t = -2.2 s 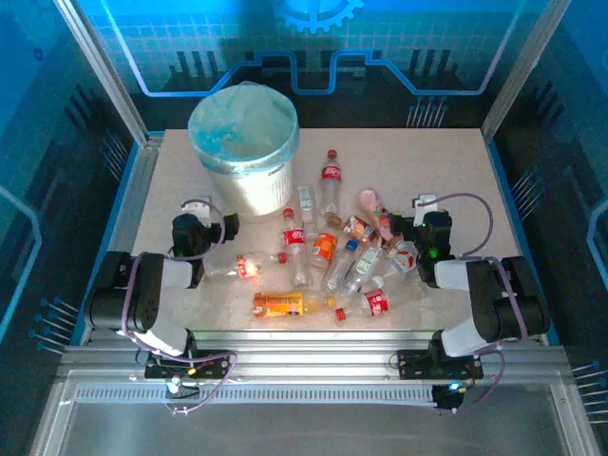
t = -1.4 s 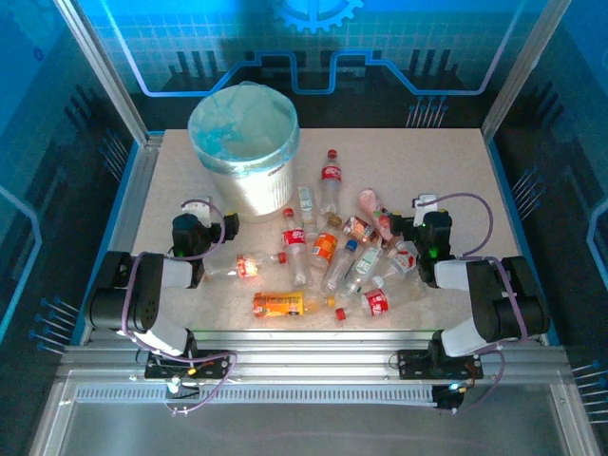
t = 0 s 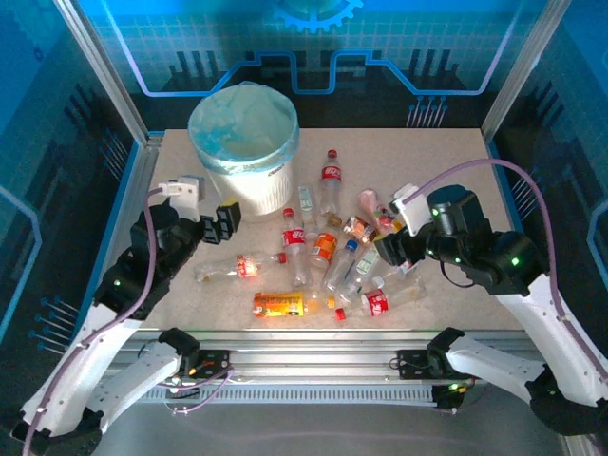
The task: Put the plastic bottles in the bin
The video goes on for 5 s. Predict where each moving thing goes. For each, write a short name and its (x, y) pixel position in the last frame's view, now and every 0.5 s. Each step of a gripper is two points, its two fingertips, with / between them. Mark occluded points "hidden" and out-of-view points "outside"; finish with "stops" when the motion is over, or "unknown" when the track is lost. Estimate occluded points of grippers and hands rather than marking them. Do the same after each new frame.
Coca-Cola bottle with red cap: (383, 301) (383, 301) (383, 301) (383, 301) (383, 302) (381, 297) (374, 282) (362, 275) (351, 275) (294, 160) (261, 126)
robot's left gripper: (199, 195)/(234, 200) (263, 254)/(274, 289) (288, 290)/(282, 333) (288, 291)/(282, 333) (286, 289)/(281, 332) (285, 284)/(281, 328) (297, 243)/(304, 289) (322, 237)/(327, 273) (332, 256)/(333, 268) (304, 171)/(312, 183) (207, 47)/(219, 47)
robot's right gripper: (380, 239)/(404, 219) (388, 299)/(382, 267) (390, 318)/(381, 290) (381, 315)/(372, 288) (375, 316)/(367, 292) (372, 313)/(367, 295) (366, 290)/(368, 271) (343, 276)/(348, 256) (334, 283)/(338, 262) (331, 259)/(351, 217) (328, 238)/(355, 201)

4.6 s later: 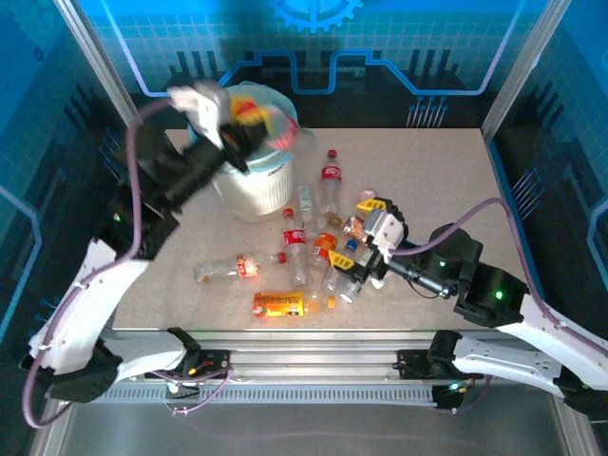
Coca-Cola bottle with red cap: (280, 131) (256, 124) (248, 137) (246, 151) stops
robot's left gripper: (257, 104)/(269, 111) (219, 61)/(230, 62) (232, 94)/(242, 94) (224, 89)/(245, 88) (240, 83)/(265, 90) (315, 236)/(321, 273) (321, 284)/(308, 328) (319, 292)/(303, 335) (317, 293)/(300, 336) (315, 294)/(298, 337) (313, 294)/(296, 338)
robot's right gripper: (332, 249)/(357, 209) (329, 236)/(357, 199) (326, 242)/(354, 207) (326, 244)/(353, 211) (369, 209)/(405, 195) (388, 254)/(416, 225) (399, 262)/(400, 227) (403, 258)/(405, 226) (410, 277)/(411, 246) (410, 286)/(409, 259) (412, 285)/(411, 265)

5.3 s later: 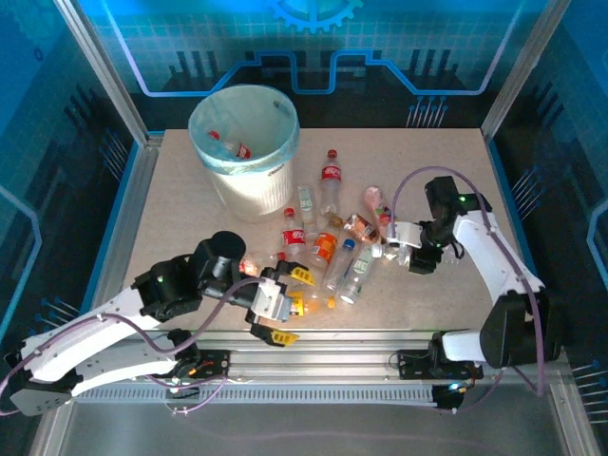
clear water bottle with white cap: (416, 254) (388, 252) (366, 262) (354, 269) (345, 271) (340, 243) (301, 163) (247, 90) (244, 119) (247, 139) (253, 156)
robot's left gripper: (314, 287)/(299, 334) (304, 209)/(319, 254) (323, 228)/(329, 263) (327, 242)/(327, 273) (325, 247)/(326, 261) (325, 219)/(329, 231) (278, 129)/(288, 136) (210, 49)/(222, 49) (226, 88)/(236, 87) (237, 112)/(249, 113) (225, 96)/(250, 96)
robot's right gripper: (411, 267)/(413, 246) (373, 251)/(379, 227) (339, 285)/(341, 261) (332, 291)/(333, 268) (328, 292)/(329, 269) (324, 268)/(341, 228) (357, 228)/(391, 195) (329, 223)/(361, 197) (290, 237)/(320, 210) (293, 236)/(324, 211) (309, 231)/(342, 209)

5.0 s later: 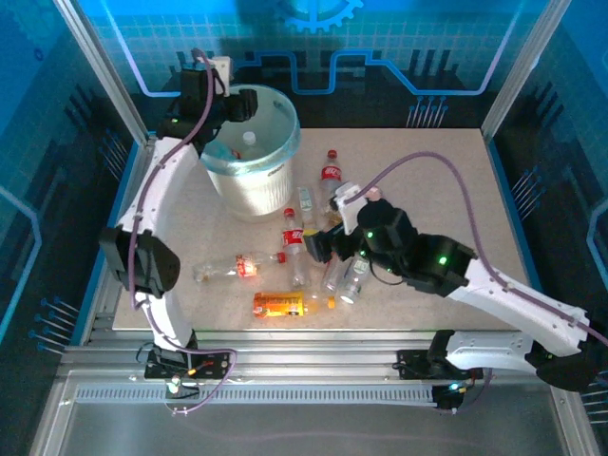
orange juice bottle with yellow cap: (292, 304) (292, 304) (292, 304) (292, 304) (292, 304) (292, 304) (291, 299) (284, 276) (267, 194) (262, 115) (272, 125)
robot's left gripper: (224, 95)/(250, 96) (245, 134)/(272, 153) (308, 272)/(314, 300) (326, 295)/(329, 318) (333, 294)/(335, 314) (329, 294)/(331, 310) (326, 293)/(327, 302) (326, 269)/(328, 280) (289, 136)/(299, 145) (245, 50)/(256, 52) (267, 89)/(276, 91)
robot's right gripper: (310, 230)/(343, 208) (348, 234)/(378, 210) (373, 248)/(403, 239) (393, 272)/(422, 272) (383, 269)/(411, 272) (383, 268)/(411, 271) (384, 268)/(412, 271) (383, 262)/(410, 265) (381, 238)/(404, 242) (317, 202)/(341, 196) (318, 217)/(342, 211)

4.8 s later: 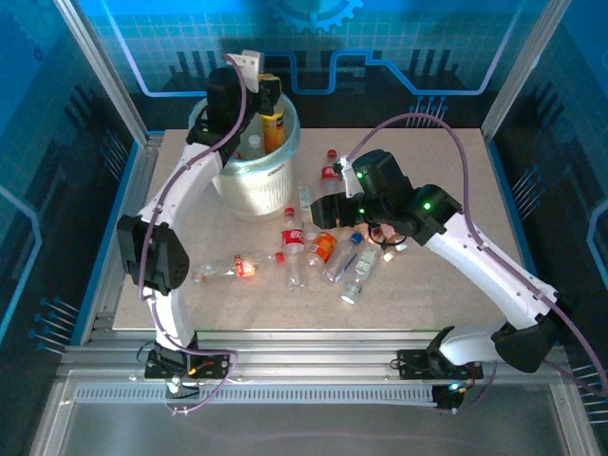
orange juice bottle with yellow cap: (273, 121) (272, 132) (272, 143) (271, 149) stops
robot's left gripper: (264, 78)/(274, 80) (268, 102)/(277, 104) (259, 102)/(276, 104) (248, 82)/(267, 84) (235, 109)/(259, 123) (247, 238)/(260, 253) (255, 262)/(266, 276) (270, 256)/(280, 272) (272, 254)/(280, 270) (274, 256)/(279, 267) (271, 243)/(276, 252)
robot's right gripper: (315, 211)/(339, 206) (322, 222)/(346, 216) (324, 224)/(348, 218) (328, 224)/(352, 219) (328, 235)/(353, 229) (318, 278)/(341, 269) (324, 294)/(346, 286) (336, 295)/(358, 288) stops

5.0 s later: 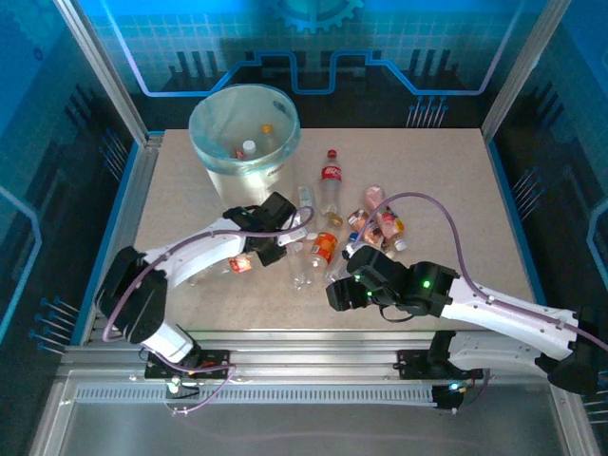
clear bottle with red cap and patterned label: (232, 264) (219, 258) (240, 159) (233, 138) (228, 137) (230, 154) stops
robot's left gripper: (271, 243)/(276, 252) (261, 226)/(267, 237) (247, 105)/(259, 115) (203, 44)/(216, 44) (217, 101)/(227, 100) (213, 116)/(224, 114) (208, 108)/(221, 106) (215, 92)/(228, 92) (244, 150)/(261, 155) (206, 214)/(225, 217) (198, 213)/(218, 216)
robot's right gripper: (333, 292)/(356, 284) (327, 277)/(350, 268) (297, 235)/(320, 221) (290, 227)/(314, 213) (308, 241)/(331, 230) (313, 246)/(337, 236) (310, 247)/(334, 237) (310, 249)/(334, 239) (295, 253)/(321, 242) (273, 261)/(300, 248) (282, 268)/(305, 256)

